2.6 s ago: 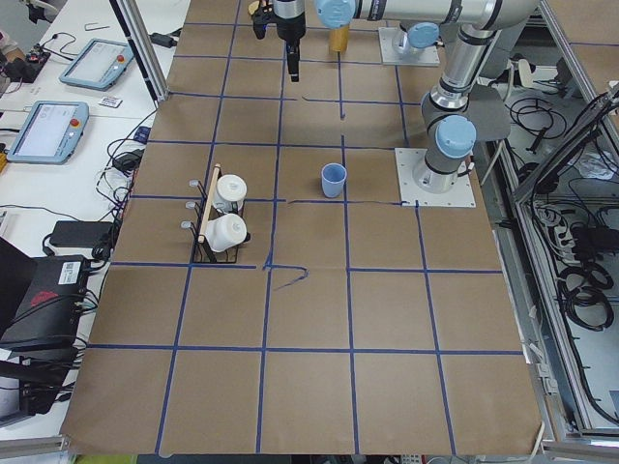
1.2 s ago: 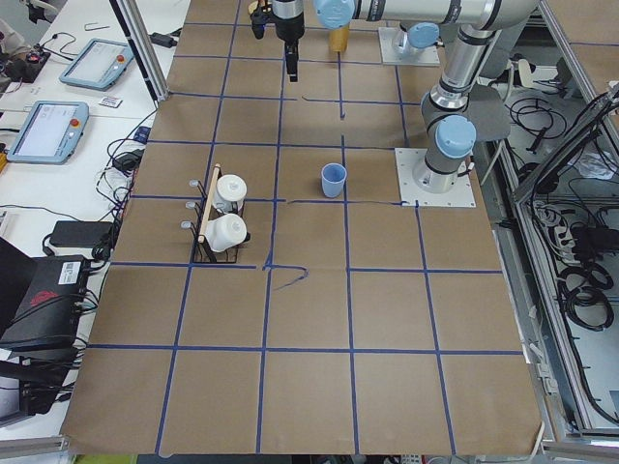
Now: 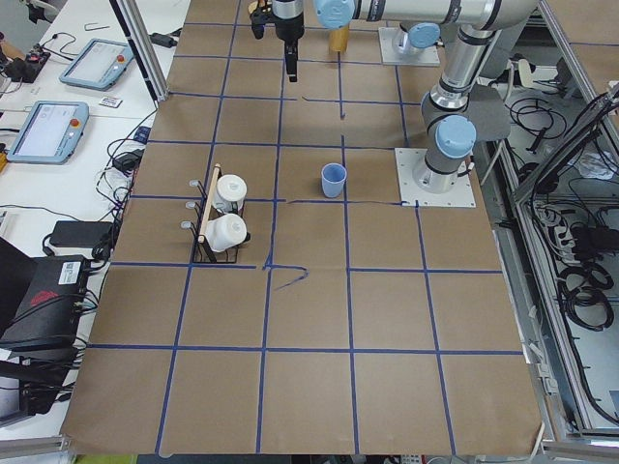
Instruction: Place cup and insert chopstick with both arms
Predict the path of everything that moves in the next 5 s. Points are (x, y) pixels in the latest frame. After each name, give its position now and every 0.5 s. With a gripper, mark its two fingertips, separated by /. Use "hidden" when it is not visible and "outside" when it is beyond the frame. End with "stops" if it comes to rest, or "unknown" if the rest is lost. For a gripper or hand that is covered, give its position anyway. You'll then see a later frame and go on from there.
robot's left gripper: (294, 82)/(294, 63) (294, 83)/(294, 63) (294, 83)/(294, 63) (292, 90)/(293, 70) (289, 133)/(294, 112) (301, 160)/(307, 141) (304, 167)/(310, 147) (310, 173)/(314, 157) (314, 170)/(315, 165) (313, 168)/(313, 167) (314, 165)/(314, 165)
robot's right gripper: outside outside outside outside outside (314, 2)/outside (319, 7)/outside (322, 6)/(324, 2) (323, 7)/(324, 3) (322, 5)/(323, 4) outside

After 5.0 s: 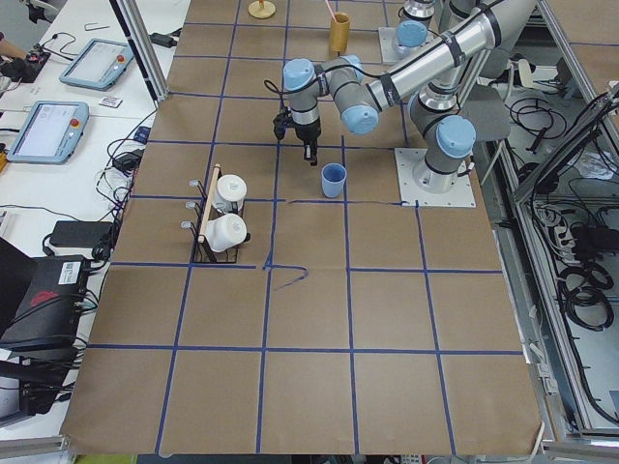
blue plastic cup: (334, 180) (334, 180) (334, 180) (334, 180) (334, 179) (328, 174) (322, 169) (304, 141) (287, 114) (275, 94) (275, 91)
pink chopstick: (332, 13) (328, 5) (317, 1) (302, 7) (292, 18) (292, 22) (292, 25) hidden hidden hidden hidden
robot's left gripper: (314, 165)/(314, 165) (321, 165)/(320, 160) (329, 168)/(327, 150) (338, 171)/(336, 152) (341, 170)/(340, 159) (337, 166)/(337, 165) (324, 155)/(324, 154) (305, 126)/(305, 125) (284, 99)/(284, 98) (275, 81)/(275, 80) (275, 76)/(274, 75)
robot's right gripper: outside outside outside outside outside outside stops

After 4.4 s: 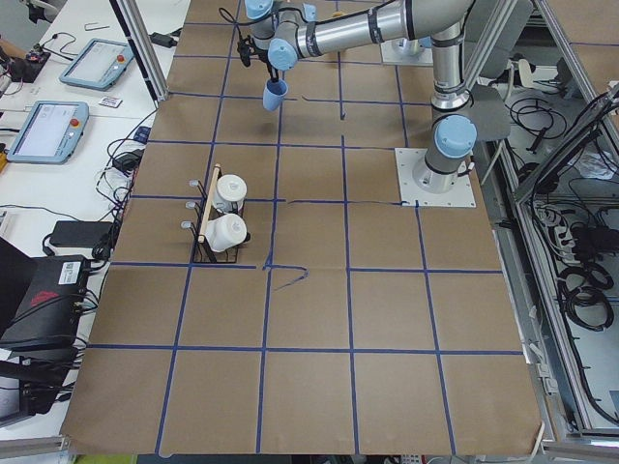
pink chopstick: hidden hidden hidden hidden hidden hidden hidden (273, 42) (275, 47) (278, 52) (279, 54)
robot's left gripper: (276, 84)/(275, 83) (274, 77)/(274, 76) (276, 76)/(275, 75) (276, 79)/(275, 74) (275, 81)/(271, 63) (277, 83)/(275, 63) (281, 89)/(282, 70) (296, 100)/(298, 80) (305, 96)/(307, 77) (304, 91)/(303, 72) (303, 92)/(302, 72)
robot's right gripper: outside outside outside outside outside outside outside (271, 9)/(272, 9) (280, 26)/(280, 25) stops

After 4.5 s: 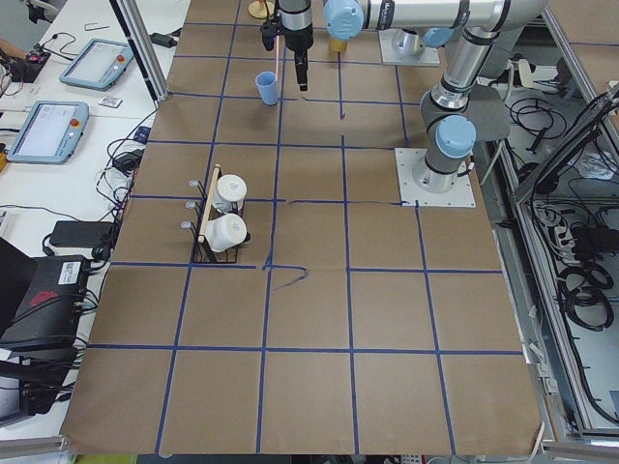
pink chopstick: (278, 52) (279, 54) (280, 55) (279, 56) (272, 56) (266, 56) (269, 60) (273, 65) (277, 70) stops
robot's right gripper: (276, 27)/(276, 26) (277, 26)/(277, 26) (283, 29)/(284, 29) (275, 21)/(276, 21) (268, 20)/(268, 20) (268, 26)/(269, 25) (269, 26)/(270, 26) (265, 23)/(273, 17) (278, 21)/(284, 10) (295, 7)/outside outside

